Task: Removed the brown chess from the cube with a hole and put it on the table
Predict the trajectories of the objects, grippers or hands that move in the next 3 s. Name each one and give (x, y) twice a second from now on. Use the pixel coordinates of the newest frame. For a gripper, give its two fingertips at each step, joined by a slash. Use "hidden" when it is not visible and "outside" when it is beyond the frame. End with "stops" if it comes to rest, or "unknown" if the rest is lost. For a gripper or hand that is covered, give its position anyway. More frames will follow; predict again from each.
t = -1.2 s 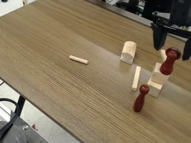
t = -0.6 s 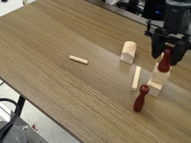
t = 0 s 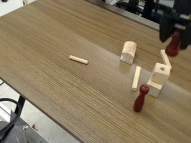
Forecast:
brown chess pawn: (175, 43) (187, 23) (182, 42) (172, 40) (162, 37) (152, 47) (150, 50)
black robot gripper: (162, 42)/(182, 49) (174, 22)/(190, 29) (170, 41)/(188, 48) (162, 39)/(180, 45) (153, 37)/(170, 41) (144, 48)/(158, 52) (142, 51)/(157, 55)

